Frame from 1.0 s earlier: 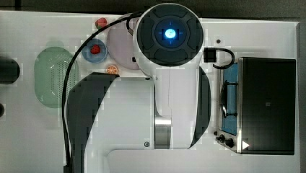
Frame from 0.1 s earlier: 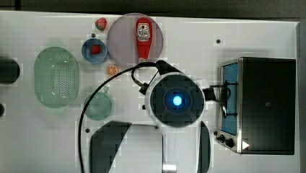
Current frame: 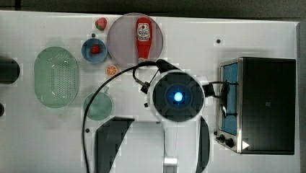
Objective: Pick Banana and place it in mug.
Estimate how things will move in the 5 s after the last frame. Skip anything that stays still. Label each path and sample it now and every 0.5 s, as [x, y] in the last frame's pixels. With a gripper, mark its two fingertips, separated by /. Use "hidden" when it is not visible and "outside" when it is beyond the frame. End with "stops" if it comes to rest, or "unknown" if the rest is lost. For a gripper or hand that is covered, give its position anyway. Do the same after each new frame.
gripper: [179, 107]/[154, 92] [176, 100]/[154, 99] [170, 91]/[150, 96] [169, 100]/[152, 106] [162, 101]/[155, 103] [171, 99]/[164, 101] [176, 93]/[165, 95] [133, 96]/[122, 97] [97, 111]/[87, 110] [86, 113]/[77, 111] [104, 111]/[85, 105]

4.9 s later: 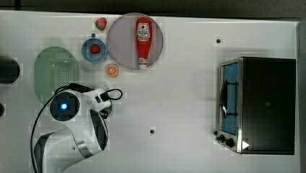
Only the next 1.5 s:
gripper: [100, 113]/[85, 108] [108, 106]/[87, 98] [122, 105]/[98, 92] [192, 106]/[169, 79]

